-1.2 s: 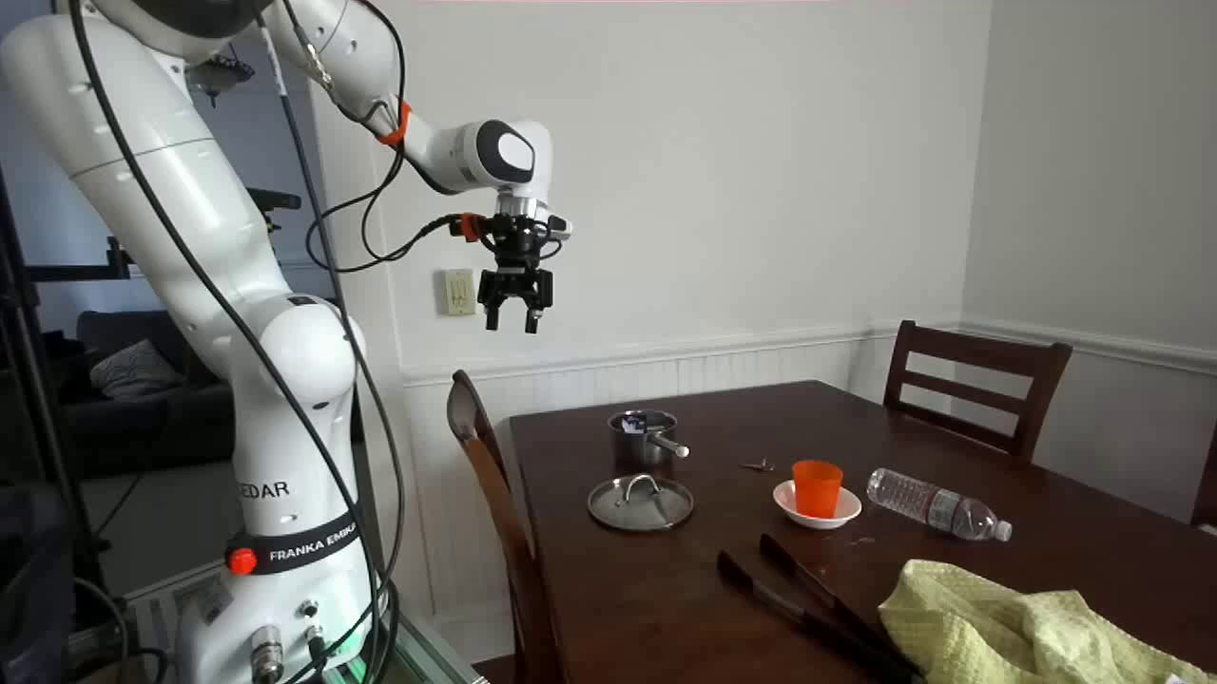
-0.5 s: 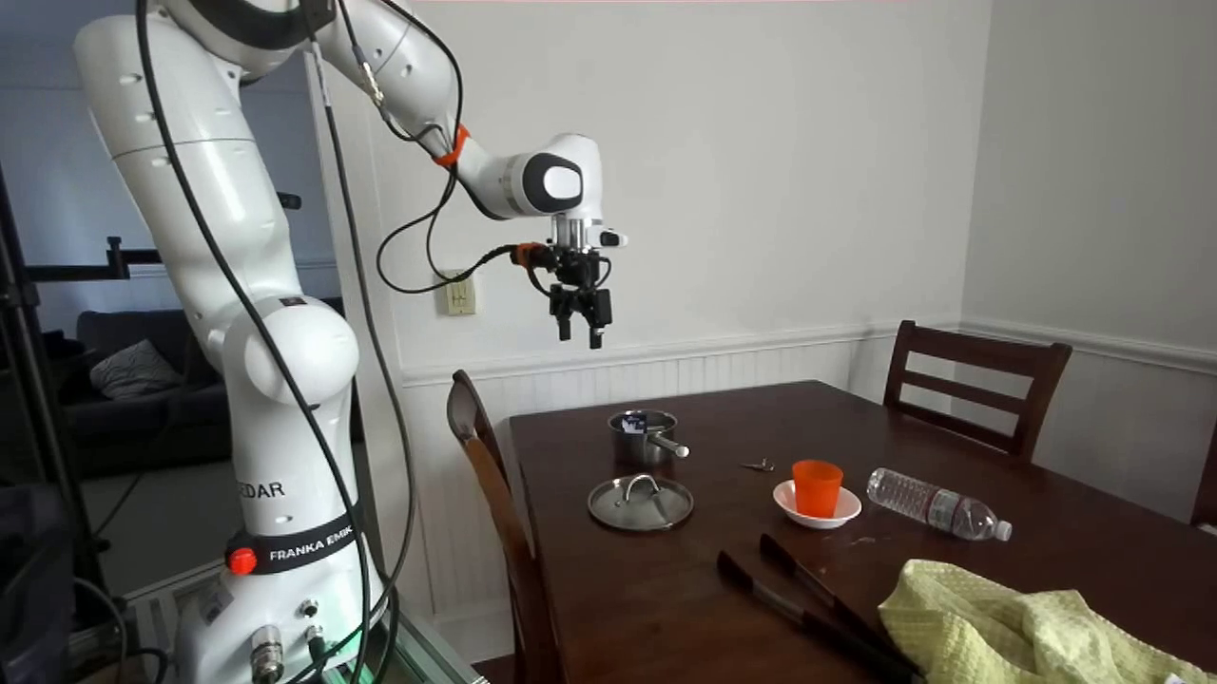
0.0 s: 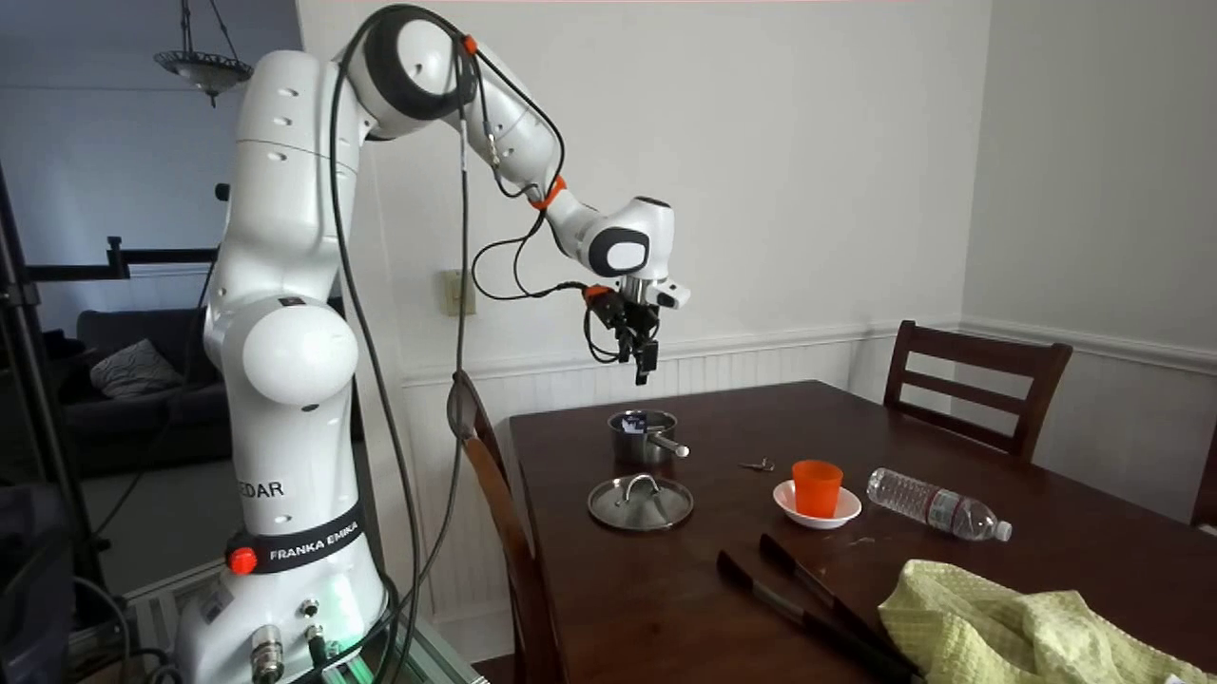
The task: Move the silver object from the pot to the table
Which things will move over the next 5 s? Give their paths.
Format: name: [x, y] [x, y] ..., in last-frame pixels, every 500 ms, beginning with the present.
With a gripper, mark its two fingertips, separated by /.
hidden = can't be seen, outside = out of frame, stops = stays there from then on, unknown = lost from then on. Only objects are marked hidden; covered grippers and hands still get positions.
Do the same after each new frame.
silver and blue packet: [637, 433] [637, 433] [637, 433] [634, 432] [637, 404] [643, 367] [660, 376] [714, 421] [747, 480] [741, 511] [751, 525]
gripper: [640, 384]/[624, 364] [642, 419]/[633, 395] [635, 418]/[630, 403] [632, 414]/[632, 412] [620, 375]/[619, 374] [641, 355]/[640, 354] [641, 359]/[641, 357] [716, 401]/[717, 399] [746, 475]/[748, 473] [732, 493]/[734, 491] [751, 497]/[753, 496]

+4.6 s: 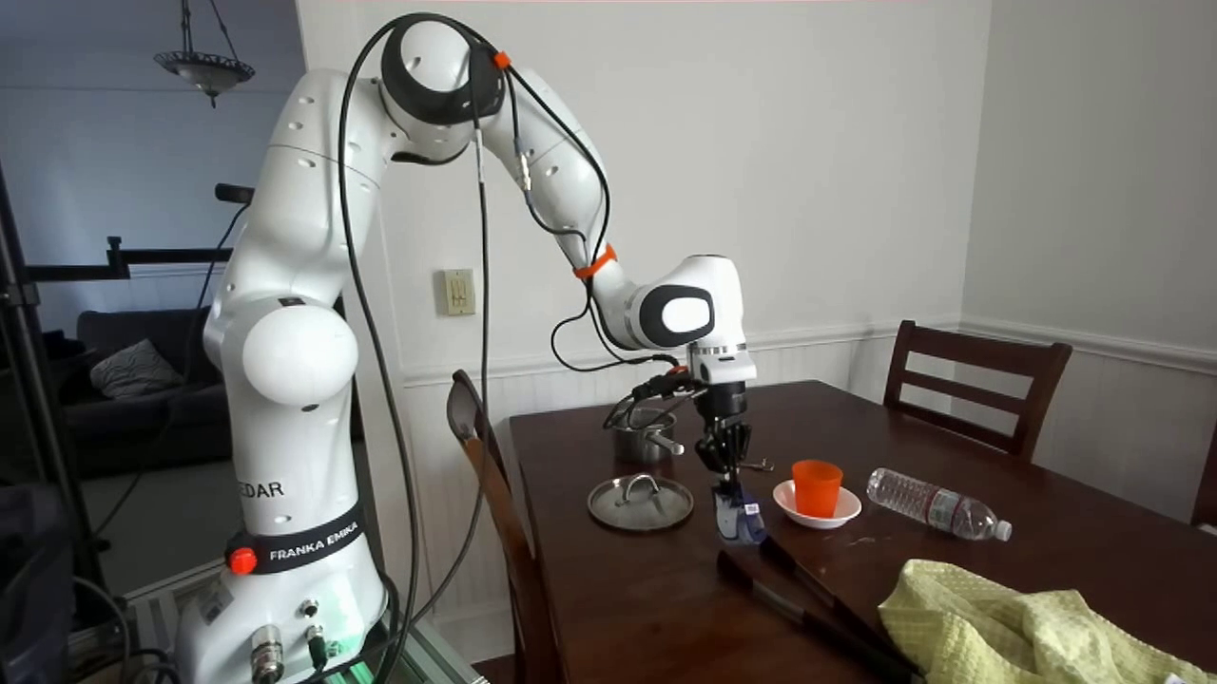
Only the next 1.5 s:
silver and blue packet: [740, 517] [754, 527] [755, 538] [753, 542]
gripper: [729, 493]/[731, 492] [750, 500]/[752, 499] [742, 503]/[751, 500] [730, 457]/[750, 445]

